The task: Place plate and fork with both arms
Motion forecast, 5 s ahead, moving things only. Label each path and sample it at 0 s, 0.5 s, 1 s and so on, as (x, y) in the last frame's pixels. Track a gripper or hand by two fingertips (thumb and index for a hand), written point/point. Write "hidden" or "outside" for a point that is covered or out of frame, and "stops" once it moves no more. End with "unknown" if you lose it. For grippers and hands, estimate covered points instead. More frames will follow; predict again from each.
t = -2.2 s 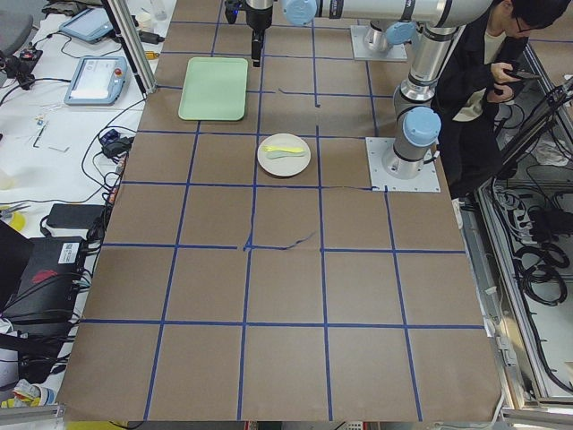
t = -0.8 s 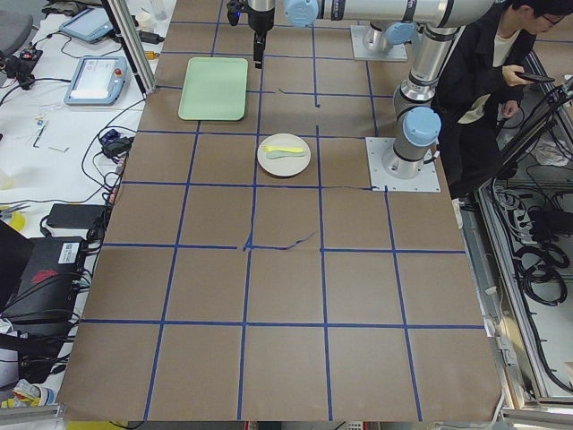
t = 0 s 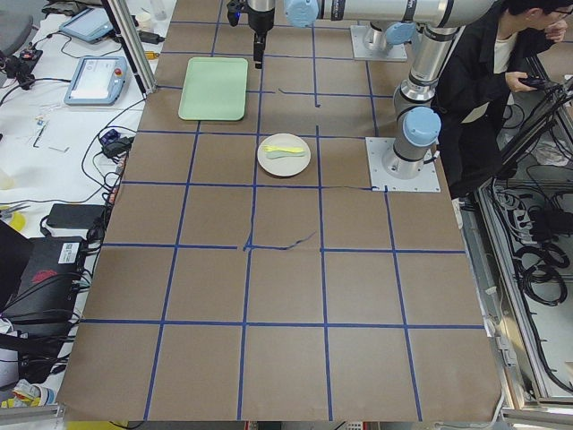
white round plate: (284, 155) (284, 155) (284, 155) (284, 155) (284, 155) (284, 155) (264, 134) (239, 107) (221, 89) (215, 86) (209, 84)
right gripper: (258, 69)/(259, 65) (259, 93)/(259, 88) (260, 116)/(260, 111) (268, 149)/(268, 143) (279, 183)/(279, 176) (282, 181)/(282, 176) (262, 158)/(262, 154) (237, 130)/(237, 127) (219, 111)/(219, 107) (212, 108)/(213, 103) (209, 102)/(210, 97)
human hand on the left: (527, 75)/(535, 88) (533, 92)/(539, 106) (538, 109)/(543, 124) (542, 118)/(545, 134) (544, 118)/(547, 134) (543, 111)/(546, 126) (542, 100)/(548, 115) (542, 88)/(549, 102) (543, 80)/(552, 94) (546, 80)/(556, 94) (547, 79)/(557, 93)

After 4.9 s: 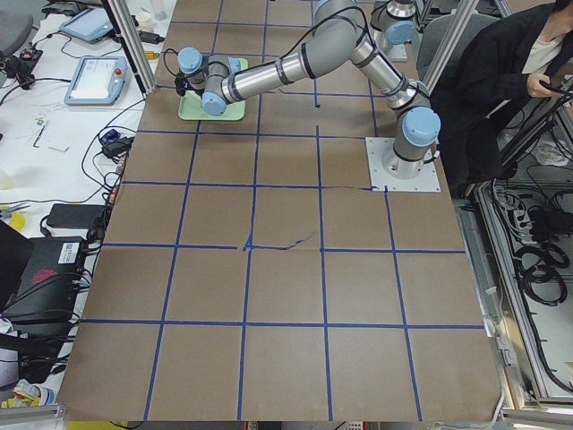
right gripper: (207, 105)/(208, 99) (219, 87)/(220, 82) (232, 76)/(233, 70) (246, 74)/(247, 69) (260, 73)/(260, 68) (265, 73)/(265, 69) stops
left gripper: outside outside outside outside outside outside (215, 73)/(215, 69) (215, 79)/(215, 74) (215, 83)/(215, 79) stops
human hand on the left: (549, 80)/(559, 94) (538, 73)/(549, 85) (528, 70)/(538, 82) (517, 77)/(524, 89) (506, 83)/(510, 96) stops

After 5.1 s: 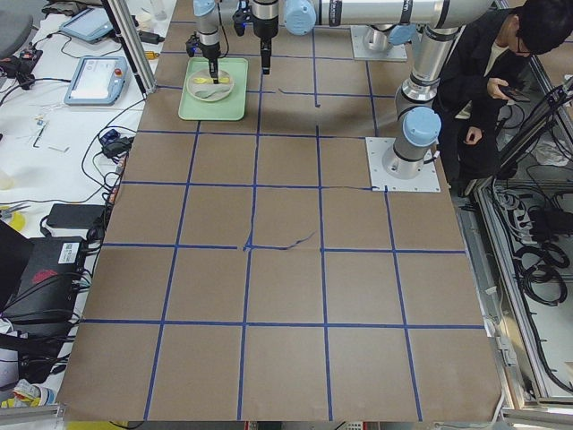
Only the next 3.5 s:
yellow plastic fork: (211, 80) (213, 73) (214, 66) (216, 59) (216, 61) stops
left gripper: (216, 83)/(216, 80) (217, 76)/(217, 73) (219, 70)/(219, 66) (220, 63)/(220, 59) outside outside outside outside

